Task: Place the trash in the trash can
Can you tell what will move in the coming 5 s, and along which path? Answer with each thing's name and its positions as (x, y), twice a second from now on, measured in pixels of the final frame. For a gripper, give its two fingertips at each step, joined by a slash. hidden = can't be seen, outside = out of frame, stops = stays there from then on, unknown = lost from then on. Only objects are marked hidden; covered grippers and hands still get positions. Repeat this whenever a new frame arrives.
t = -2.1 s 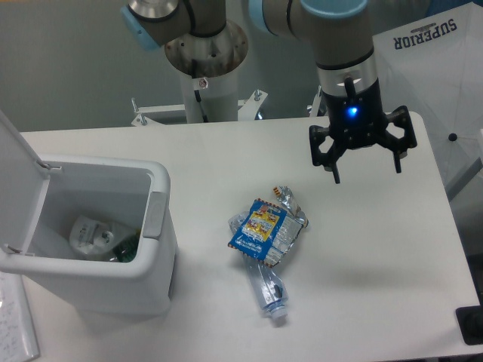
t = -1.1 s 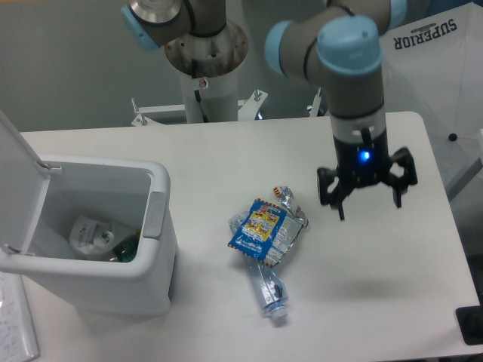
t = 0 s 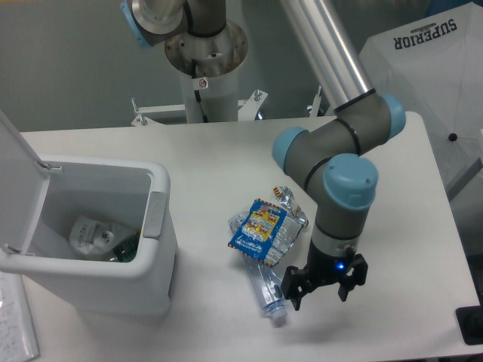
clear plastic bottle: (259, 268) (259, 268) (259, 268) (259, 268) (259, 268) (261, 267) (266, 267) (271, 266) (293, 284) (323, 291) (286, 275)
blue foil snack wrapper: (269, 229) (269, 229) (269, 229) (269, 229) (269, 229) (271, 229) (280, 230) (288, 231) (309, 238) (316, 242) (317, 244)
gripper: (339, 299)/(296, 307) (312, 299)/(269, 305) (301, 296)/(260, 301) (295, 296)/(255, 302) (293, 297)/(254, 302) (292, 297)/(259, 302) (290, 298)/(262, 302) (296, 303)/(268, 307) (330, 326)/(299, 334) (371, 341)/(332, 351) (381, 304)/(329, 315)

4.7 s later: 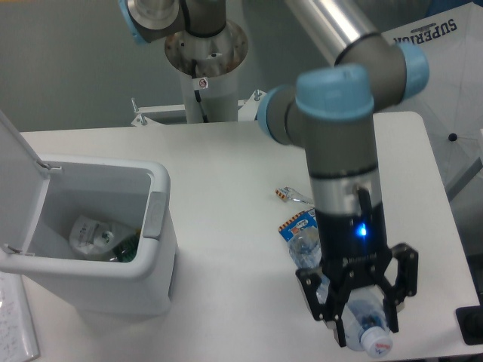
clear plastic bottle: (337, 290) (245, 263) (148, 239) (91, 233) (90, 241) (121, 221) (123, 231) (125, 241) (127, 249) stops
gripper: (393, 330)/(347, 342) (313, 294)/(257, 303) (158, 282)/(98, 283) (107, 260)/(53, 257) (110, 275)/(56, 272) (126, 261)/(50, 258) (287, 236)/(228, 249) (336, 224)/(289, 237) (352, 219)/(309, 225) (328, 189)/(289, 195) (317, 180)/(282, 189)

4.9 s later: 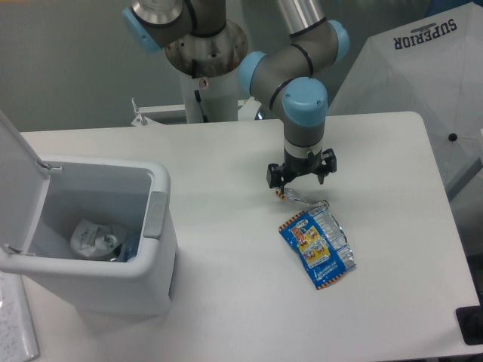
blue foil snack wrapper: (317, 244) (317, 244) (317, 244) (317, 244) (317, 244) (317, 244) (317, 244) (317, 245) (320, 251) (336, 265) (335, 252)
gripper: (319, 181)/(283, 191) (316, 179)/(281, 189) (318, 181)/(284, 193) (319, 184)/(284, 196) (317, 186)/(285, 197) (316, 187)/(286, 197) (313, 192)/(292, 199) (305, 197)/(304, 197) (315, 204)/(315, 204) (325, 232)/(325, 232) (336, 236)/(336, 236)

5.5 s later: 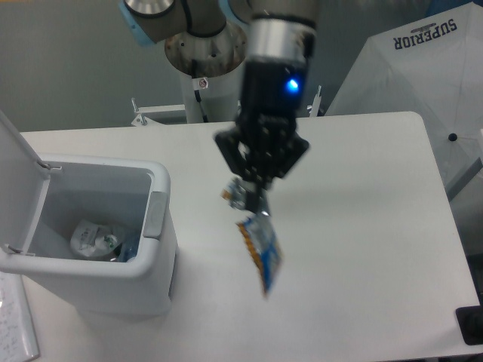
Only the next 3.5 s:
blue foil snack wrapper: (258, 243) (187, 192) (116, 181) (68, 180) (57, 203) (80, 216) (102, 236) (109, 245)
gripper: (253, 210)/(253, 210) (148, 154)/(148, 154) (68, 116)/(68, 116) (5, 136)/(5, 136) (20, 171)/(20, 171) (59, 196)/(20, 188) (136, 192)/(64, 182) (235, 178)/(169, 181)

